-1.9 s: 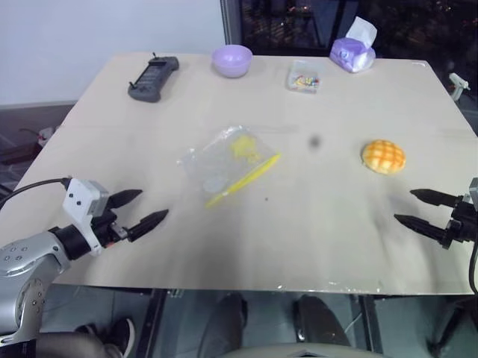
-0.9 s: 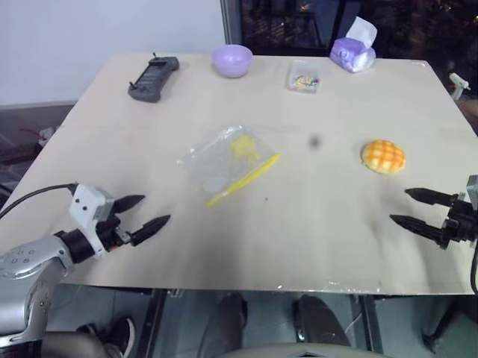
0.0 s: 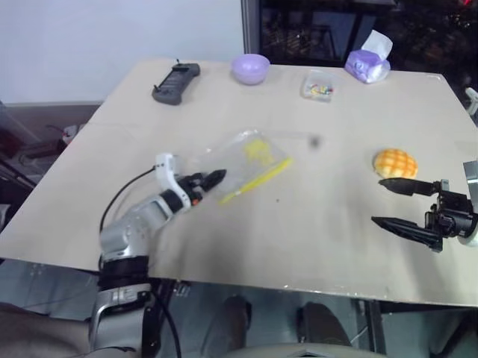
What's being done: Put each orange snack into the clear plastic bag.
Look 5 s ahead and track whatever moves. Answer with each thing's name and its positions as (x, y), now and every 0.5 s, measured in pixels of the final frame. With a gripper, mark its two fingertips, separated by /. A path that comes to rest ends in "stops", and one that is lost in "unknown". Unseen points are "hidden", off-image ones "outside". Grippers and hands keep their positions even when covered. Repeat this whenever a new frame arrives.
clear zip bag with yellow seal: (241, 165) (265, 164) (284, 165) (292, 149) (300, 150) (298, 153) (294, 151) (288, 139) (282, 128) (278, 126) (274, 129)
round orange bun: (396, 166) (398, 167) (396, 165) (395, 164) (394, 162) (392, 162) (391, 161) (389, 160) (388, 158) stops
left gripper: (206, 175)/(227, 170) (240, 178)/(244, 176) (267, 174)/(269, 173) (278, 150)/(278, 148) (281, 145)/(281, 143) (282, 147)/(282, 145) (274, 146)/(278, 147) (261, 139)/(274, 148) (249, 131)/(270, 150) (248, 129)/(270, 146) (254, 137)/(268, 148)
right gripper: (378, 182)/(370, 218) (380, 179)/(370, 215) (376, 179)/(365, 214) (345, 152)/(327, 183) (336, 139)/(319, 170) (331, 144)/(326, 160) (324, 146)/(326, 151) (313, 139)/(313, 143) (301, 132)/(300, 135) (296, 132)/(295, 134) (295, 133)/(293, 136)

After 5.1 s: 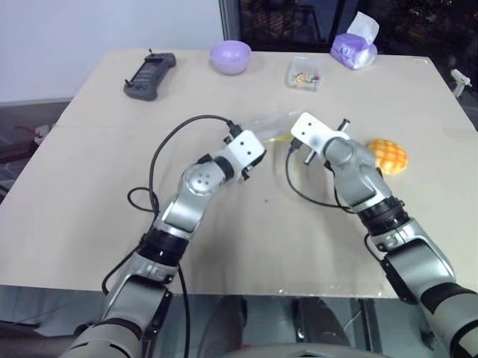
clear zip bag with yellow seal: (273, 130) (270, 135) (270, 137) (272, 138) (277, 140) (281, 141) (284, 145) (283, 153) (282, 149) (289, 144) (288, 143)
left gripper: (255, 139)/(267, 150) (261, 139)/(270, 148) (268, 140)/(271, 142) (268, 140)/(270, 142) (271, 145)/(273, 147) (276, 147)/(278, 149) (280, 151)/(282, 153) (281, 151)/(283, 153) (276, 147)/(278, 149) stops
right gripper: (294, 133)/(293, 136) (291, 131)/(290, 133) (291, 132)/(290, 134) (301, 130)/(292, 145) (306, 136)/(298, 149) (291, 140)/(288, 143) (297, 142)/(294, 145) (300, 137)/(285, 164) (309, 133)/(295, 165) (393, 135)/(364, 151) (388, 146)/(366, 153)

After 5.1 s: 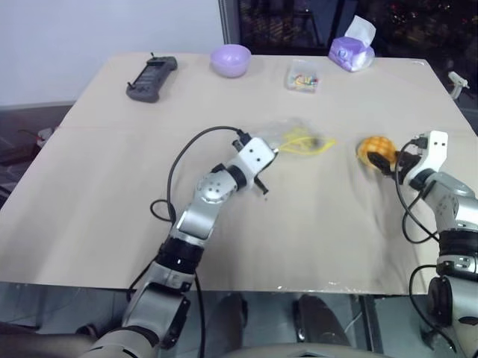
clear zip bag with yellow seal: (288, 142) (288, 142) (291, 143) (294, 145) (294, 152) (287, 156) (295, 160) (297, 160) (299, 156) (306, 145) (316, 135)
round orange bun: (378, 153) (379, 151) (347, 154) (316, 156) (313, 154) (294, 154) (298, 158) (299, 157) (299, 152) (305, 144) (315, 142)
left gripper: (276, 148)/(278, 151) (276, 148)/(278, 151) (279, 150)/(281, 152) (284, 153)/(287, 156) (297, 164)/(298, 166) (301, 164)/(303, 166) (298, 159)/(300, 161) (296, 157)/(298, 159) (293, 153)/(295, 155) (286, 133)/(288, 136) (285, 114)/(287, 117)
right gripper: (387, 148)/(367, 153) (382, 153)/(378, 156) (353, 153)/(348, 158) (324, 154)/(320, 160) (321, 150)/(317, 155) (305, 152)/(298, 159) (334, 156)/(316, 172) (347, 154)/(330, 174) (340, 148)/(336, 156) (349, 138)/(347, 141) (360, 116)/(357, 123)

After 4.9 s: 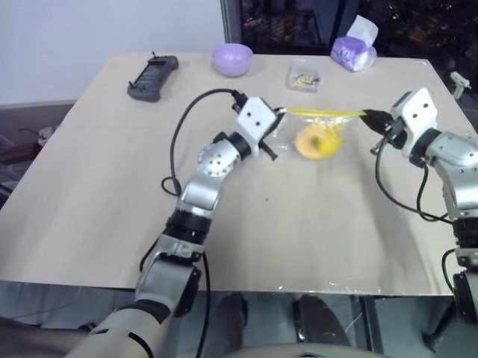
left gripper: (284, 108)/(286, 111) (288, 136)/(291, 139) (290, 134)/(291, 136) (289, 134)/(290, 136) (288, 134)/(289, 136) (284, 136)/(284, 139) (275, 129)/(276, 133) (279, 128)/(279, 132) (281, 128)/(282, 132) stops
right gripper: (363, 110)/(360, 116) (347, 139)/(343, 154) (290, 129)/(288, 146) (285, 128)/(284, 144) (284, 136)/(284, 139) (298, 133)/(298, 136) (326, 124)/(326, 128) (299, 121)/(298, 139) (294, 124)/(293, 142) (295, 124)/(294, 137) (295, 123)/(295, 133)

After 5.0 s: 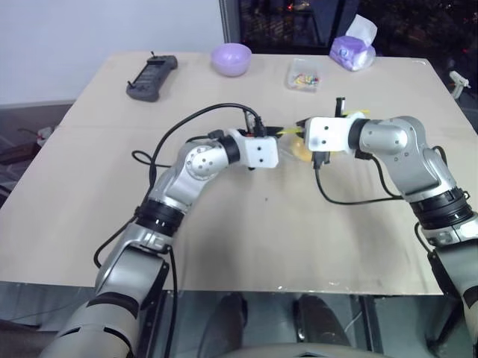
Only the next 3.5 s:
clear zip bag with yellow seal: (317, 137) (317, 136) (316, 135) (316, 135) (315, 135) (311, 135) (306, 136) (301, 143)
left gripper: (283, 128)/(284, 132) (283, 127)/(284, 131) (283, 127)/(284, 131) (283, 127)/(284, 131) (283, 124)/(284, 128) (278, 114)/(279, 118) (275, 118)/(276, 121) (272, 150)/(274, 153)
right gripper: (295, 123)/(295, 133) (297, 121)/(297, 131) (299, 119)/(299, 129) (300, 119)/(300, 129) (303, 120)/(304, 126) (321, 112)/(322, 118) (339, 113)/(339, 118) (344, 150)/(344, 155)

